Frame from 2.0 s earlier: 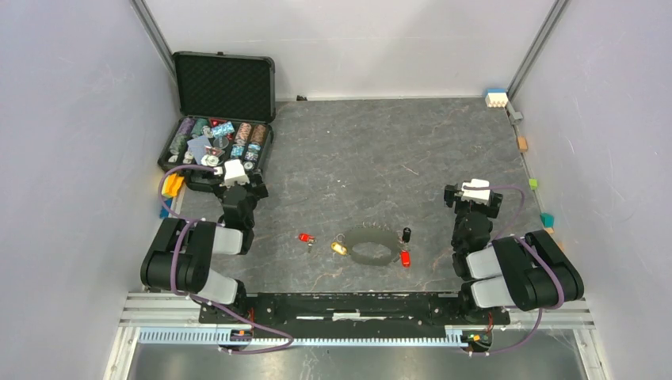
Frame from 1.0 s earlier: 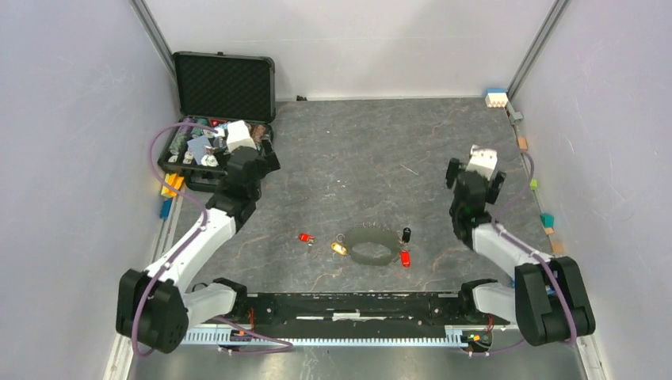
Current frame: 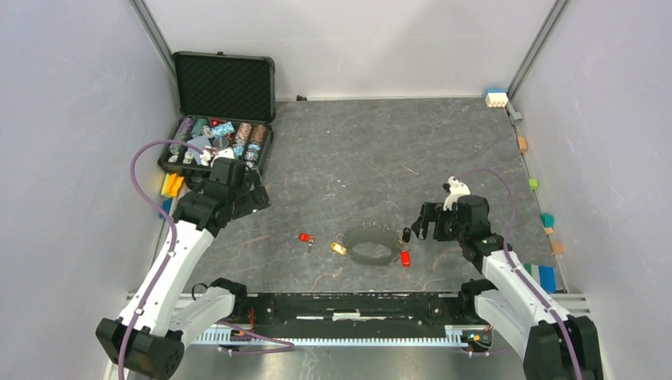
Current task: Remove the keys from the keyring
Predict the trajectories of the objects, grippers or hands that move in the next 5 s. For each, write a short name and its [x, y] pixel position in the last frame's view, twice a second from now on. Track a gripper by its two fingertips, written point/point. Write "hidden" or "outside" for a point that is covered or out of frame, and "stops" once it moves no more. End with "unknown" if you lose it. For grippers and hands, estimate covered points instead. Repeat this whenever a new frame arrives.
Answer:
key with yellow tag: [338, 247] [338, 247] [336, 247] [336, 247] [334, 246] [334, 246] [334, 246] [334, 246] [333, 246] hidden [387, 269]
key with red tag: [405, 257] [405, 257] [387, 254] [388, 251] [386, 250] [386, 250] [392, 251] [392, 250] [379, 247] [381, 244] [383, 238]
key with black tag: [406, 235] [406, 235] hidden hidden hidden hidden hidden hidden [385, 248] [386, 243] [396, 241]
robot's left gripper: [234, 210]/[264, 200] [243, 208]/[272, 200] [246, 208]/[274, 199] [248, 208]/[276, 200] [249, 209]/[277, 200] [250, 209]/[278, 201] [251, 210]/[279, 202] [257, 207]/[283, 201] [290, 209]/[310, 215] [350, 248]/[370, 268] [365, 252]/[386, 277]
robot's right gripper: [413, 226]/[438, 225] [396, 245]/[415, 242] [384, 262]/[396, 258] [397, 250]/[408, 249] [391, 255]/[397, 254] [396, 254]/[397, 254] [402, 250]/[402, 250] [395, 242]/[395, 242] [382, 239]/[382, 239] [386, 234]/[386, 234] [389, 226]/[389, 226]

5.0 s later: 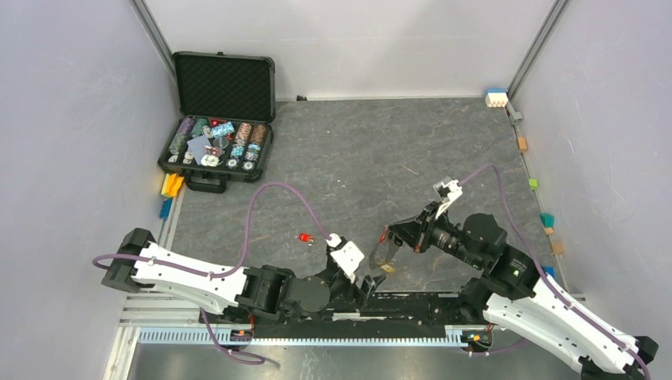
key with yellow tag: [387, 269] [369, 252] [401, 250] [397, 254] [395, 253] [395, 256] [393, 262] [391, 259] [383, 248] [374, 238] [372, 236]
key with red tag: [383, 237] [395, 227] [399, 228] [398, 229] [396, 231] [393, 238] [391, 246] [387, 252] [384, 259] [386, 265] [382, 268]
key with black tag: [397, 240] [400, 226] hidden hidden hidden hidden hidden hidden hidden hidden hidden
robot's left gripper: [363, 250]/[385, 274] [329, 239]/[345, 252] [340, 241]/[360, 260] [389, 280]/[400, 306] [404, 274]/[418, 299] [395, 262]/[410, 286] [391, 261]/[407, 286] [383, 255]/[403, 281] [376, 255]/[395, 281] stops
robot's right gripper: [389, 225]/[389, 225] [402, 216]/[402, 216] [405, 218]/[405, 218] [404, 219]/[404, 219] [403, 222]/[403, 222] [398, 229]/[398, 229] [397, 237]/[397, 237] [392, 247]/[392, 247] [391, 252]/[391, 252] [391, 258]/[391, 258] [389, 262]/[389, 262]

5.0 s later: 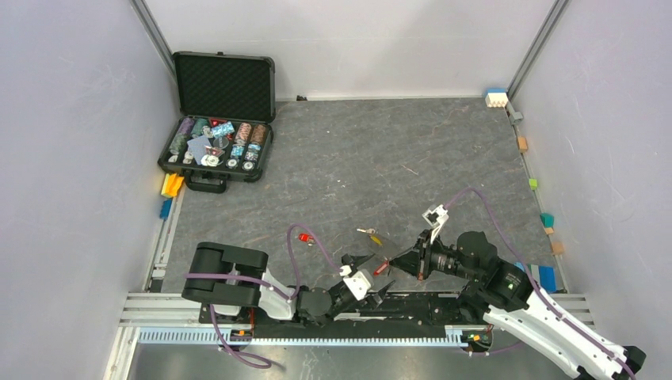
large flat metal keyring: [380, 248] [378, 249] [377, 250] [377, 250] [371, 253] [357, 260] [343, 266] [349, 266] [352, 267] [351, 265] [352, 256]
key with yellow tag: [372, 236] [371, 241] [371, 241] [371, 242] [367, 243] [361, 250] [353, 263] [352, 272] [350, 279] [347, 279] [346, 271]
key with red tag: [381, 268] [379, 267] [379, 267] [378, 265] [373, 263] [358, 258] [342, 252] hidden hidden hidden hidden
key with black tag: hidden hidden hidden hidden [380, 272] [365, 274] [343, 272] [355, 271] [360, 271] [355, 269] [358, 260]
robot's left gripper: [376, 255]/[395, 280] [376, 251]/[397, 277] [379, 249]/[395, 265] [383, 253]/[391, 262] [383, 261]/[383, 261] [362, 254]/[362, 254] [347, 251]/[347, 251] [353, 252]/[353, 252] [352, 256]/[352, 256] [351, 247]/[351, 247] [353, 239]/[353, 239]
robot's right gripper: [389, 262]/[389, 262] [387, 263]/[387, 263] [386, 263]/[386, 263] [386, 262]/[386, 262] [385, 260]/[385, 260] [390, 247]/[397, 238] [376, 250]/[381, 237] [374, 251]/[377, 237] [373, 254]/[376, 242] [369, 260]/[372, 245] [369, 254]/[373, 237]

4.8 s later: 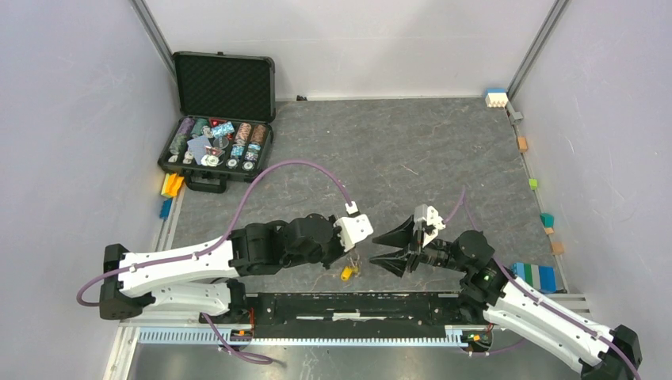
large flat metal keyring: [352, 259] [354, 250] [345, 239] [345, 240] [339, 238] [339, 239] [356, 250] [352, 254] [347, 255] [347, 257] [353, 257]
key with yellow tag: [346, 273] [346, 267] [339, 250] [337, 250] [334, 248] [333, 243] [357, 258] [349, 260] [340, 256] [343, 261] [350, 263]
key with red tag: hidden hidden hidden [342, 224] [336, 217] [340, 219] [354, 229] [350, 232] [348, 234] [348, 235] [353, 236]
key with black tag: [356, 263] [361, 254] [355, 240] [352, 242] [344, 243] [342, 245] [360, 263] [356, 263] stops
robot's left gripper: [352, 243]/[352, 243] [353, 231]/[353, 231] [342, 225]/[342, 225] [342, 226]/[342, 226] [333, 220]/[333, 220] [345, 222]/[345, 222] [355, 233]/[355, 233] [351, 233]/[351, 233] stops
robot's right gripper: [369, 258]/[372, 240] [374, 242]/[384, 228] [404, 223]/[426, 218] [396, 221]/[416, 211] [426, 218]/[449, 215] [454, 198]/[479, 201] [459, 185]/[483, 188] stops

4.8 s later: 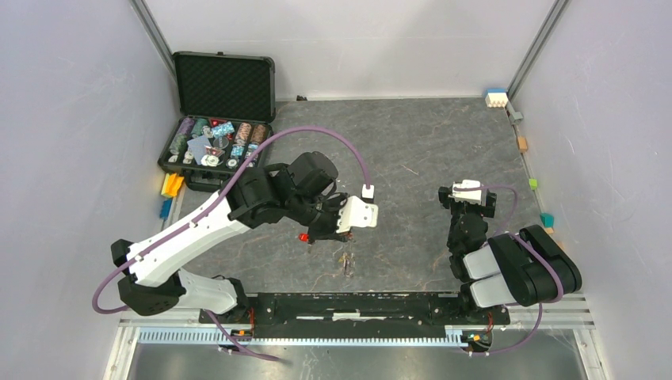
large flat metal keyring: [348, 257] [363, 256] [377, 250] [366, 237] [339, 216] [335, 211] [339, 211] [362, 221] [368, 224] [366, 221] [377, 225]
key with yellow tag: [344, 262] [362, 263] [383, 263] [359, 249] [333, 231] [329, 228] [331, 230] [364, 240] [371, 240] [371, 233] [373, 248]
key with red tag: [349, 236] [363, 236] [373, 225] [364, 214] [348, 198] [351, 194] [359, 195] [366, 202] [368, 202] [374, 205] [382, 210]
key with black tag: [349, 265] [362, 263] [375, 255] [373, 243] [345, 197] hidden hidden [374, 218] [368, 224] [370, 228] [391, 226]
robot's left gripper: [347, 240]/[347, 240] [364, 236]/[364, 236] [379, 229]/[379, 229] [369, 221]/[369, 221] [348, 193]/[348, 193] [350, 190]/[350, 190] [359, 191]/[359, 191] [367, 198]/[367, 198] [369, 197]/[369, 197] [375, 202]/[375, 202] [387, 209]/[387, 209]
robot's right gripper: [456, 184]/[487, 187] [456, 184]/[487, 187] [456, 184]/[487, 187] [456, 183]/[487, 187] [456, 183]/[487, 187] [456, 183]/[487, 187] [457, 183]/[488, 187] [457, 173]/[488, 180] [415, 184]/[441, 174] [408, 211]/[419, 188] [407, 207]/[411, 191]

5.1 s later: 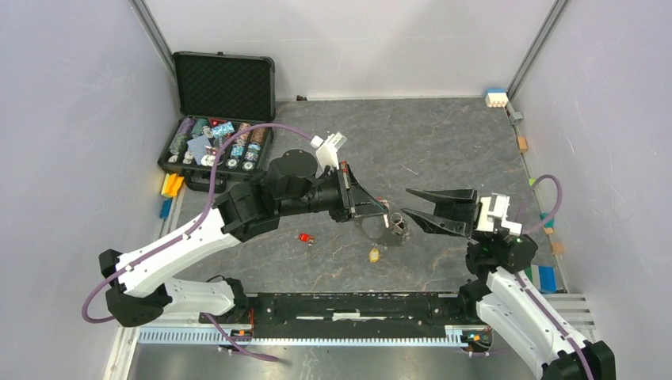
large flat metal keyring: [381, 228] [381, 227] [376, 237] [364, 230] [365, 228] [367, 225] [366, 225] [365, 225] [359, 226] [360, 234] [357, 244]
key with yellow tag: [374, 255] [364, 252] [377, 255] [355, 247] [360, 243] [365, 240] [363, 235] [353, 239] [345, 245] [351, 257] [346, 273]
key with red tag: [384, 211] [384, 212] [379, 210] [373, 209] [370, 206] [368, 203] [368, 203] [366, 205] [362, 210] [358, 214] [361, 222]
key with black tag: [398, 225] [394, 219] hidden [380, 215] [374, 222] [368, 229] [364, 232] [371, 229] [377, 225] [369, 219] [366, 225]
robot's left gripper: [387, 210]/[387, 210] [388, 212]/[388, 212] [382, 211]/[382, 211] [375, 208]/[375, 208] [375, 208]/[375, 208] [372, 206]/[372, 206] [372, 206]/[372, 206] [372, 206]/[372, 206] [365, 211]/[365, 211] [360, 219]/[360, 219] [360, 228]/[360, 228]
robot's right gripper: [402, 205]/[407, 189] [386, 202]/[390, 189] [385, 200]/[390, 185] [388, 199]/[394, 184] [391, 193]/[397, 180] [390, 187]/[398, 173] [391, 188]/[400, 173] [390, 188]/[399, 173] [390, 193]/[400, 175] [383, 208]/[390, 189] [378, 208]/[383, 189]

